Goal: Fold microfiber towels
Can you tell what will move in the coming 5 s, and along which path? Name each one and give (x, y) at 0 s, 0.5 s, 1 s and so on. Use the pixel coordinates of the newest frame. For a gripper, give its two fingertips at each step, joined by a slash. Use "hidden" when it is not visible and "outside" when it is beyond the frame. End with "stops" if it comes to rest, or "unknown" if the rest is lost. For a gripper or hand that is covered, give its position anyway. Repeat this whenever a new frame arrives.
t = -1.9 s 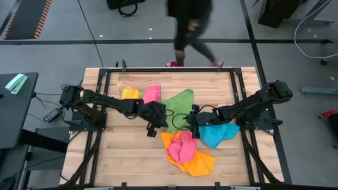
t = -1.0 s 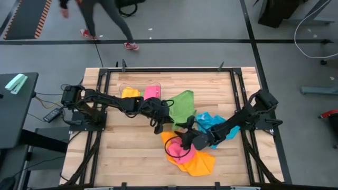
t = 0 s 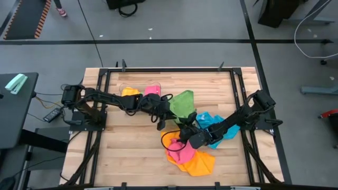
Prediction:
green microfiber towel: (177, 110) (177, 111) (177, 114) (176, 126) (176, 138) (176, 144) stops
robot's left gripper: (177, 117)/(177, 118) (173, 125)/(172, 130) (171, 124)/(171, 133) (168, 134)/(168, 134) (165, 155)/(165, 155) (160, 166)/(159, 166) (162, 162)/(160, 166) (155, 160)/(152, 166) (150, 150)/(146, 154) (147, 149)/(145, 151) (147, 148)/(147, 149)
robot's right gripper: (176, 120)/(177, 117) (178, 125)/(178, 124) (181, 133)/(181, 133) (184, 143)/(184, 143) (191, 158)/(191, 157) (194, 163)/(193, 162) stops

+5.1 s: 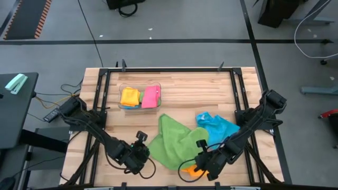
green microfiber towel: (177, 145) (177, 145) (177, 145) (178, 146) (181, 143) (183, 138) (183, 136) stops
robot's left gripper: (147, 148)/(146, 148) (147, 147)/(143, 151) (148, 150)/(146, 152) (147, 154)/(147, 155) (148, 142)/(148, 142) (154, 124)/(154, 124) (162, 113)/(162, 113) (168, 112)/(168, 113) (167, 116)/(166, 123) (164, 129)/(162, 136) (167, 136)/(165, 142)
robot's right gripper: (195, 163)/(195, 162) (197, 165)/(197, 164) (197, 165)/(197, 164) (198, 167)/(197, 166) (204, 167)/(204, 166) (205, 159)/(205, 155) (209, 158)/(208, 153) stops

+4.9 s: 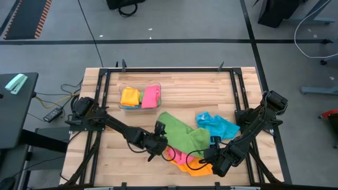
green microfiber towel: (184, 135) (184, 135) (184, 135) (180, 138) (175, 136) (171, 134) (166, 133) (159, 132) (151, 132) (145, 132) (141, 134)
robot's left gripper: (167, 133)/(165, 140) (169, 138)/(166, 144) (169, 136)/(169, 137) (162, 138)/(162, 138) (153, 142)/(152, 142) (153, 143)/(153, 143) (152, 138)/(150, 142) (144, 133)/(144, 137) (133, 129)/(133, 130) (115, 138)/(115, 139) (123, 143)/(125, 150)
robot's right gripper: (209, 158)/(208, 152) (208, 158)/(208, 152) (209, 159)/(208, 153) (204, 157)/(204, 157) (206, 153)/(206, 152) (206, 139)/(206, 138) (209, 141)/(209, 134) (206, 146)/(206, 139) (188, 145)/(187, 139) (183, 140)/(181, 135) (175, 155)/(173, 151)

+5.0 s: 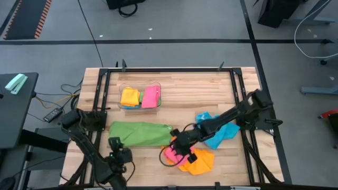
green microfiber towel: (141, 134) (141, 134) (141, 134) (141, 134) (145, 140) (147, 147) (146, 151) (146, 154) stops
crumpled pink towel: (178, 150) (185, 142) (192, 130) (195, 121) stops
unfolded orange towel: (189, 156) (192, 147) (196, 137) (198, 130) stops
crumpled blue towel: (216, 129) (217, 128) (220, 126) (224, 122) stops
robot's left gripper: (123, 143)/(125, 150) (145, 151)/(148, 157) (154, 142)/(157, 148) (161, 134)/(163, 139) (164, 151)/(165, 155) (160, 167)/(160, 170) (157, 167)/(157, 169) (153, 180)/(153, 181) (155, 174)/(155, 176) (156, 171)/(156, 174) (156, 171)/(156, 174)
robot's right gripper: (175, 155)/(173, 151) (183, 158)/(180, 154) (191, 136)/(189, 133) (191, 118)/(191, 115) (190, 119)/(189, 117) (184, 145)/(182, 141) (180, 153)/(178, 148) (175, 165)/(172, 160) (172, 167)/(169, 162) (172, 169)/(169, 164) (173, 166)/(171, 163)

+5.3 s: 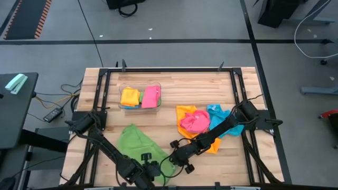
robot's left gripper: (156, 172)/(156, 175) (156, 172)/(156, 175) (156, 172)/(156, 175) (156, 172)/(156, 175) (152, 170)/(152, 172) (148, 165)/(148, 169) (136, 154)/(137, 157) (134, 143)/(134, 145) (139, 136)/(139, 137) (137, 132)/(136, 135) (137, 131)/(135, 134)
robot's right gripper: (174, 164)/(172, 161) (176, 163)/(173, 158) (175, 162)/(172, 159) (174, 160)/(174, 159) (177, 162)/(177, 161) (182, 167)/(181, 166) (186, 165)/(183, 160) (183, 163)/(180, 157) (181, 160)/(178, 156) (183, 161)/(181, 157) (183, 163)/(181, 159)

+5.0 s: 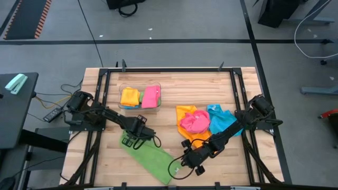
robot's right gripper: (183, 163)/(181, 159) (183, 164)/(181, 159) (182, 164)/(180, 159) (183, 164)/(180, 159) (182, 164)/(180, 159) (182, 164)/(180, 159) (182, 164)/(180, 159) (182, 164)/(180, 159) (178, 158)/(176, 154) (172, 155)/(170, 150) (166, 155)/(165, 150)

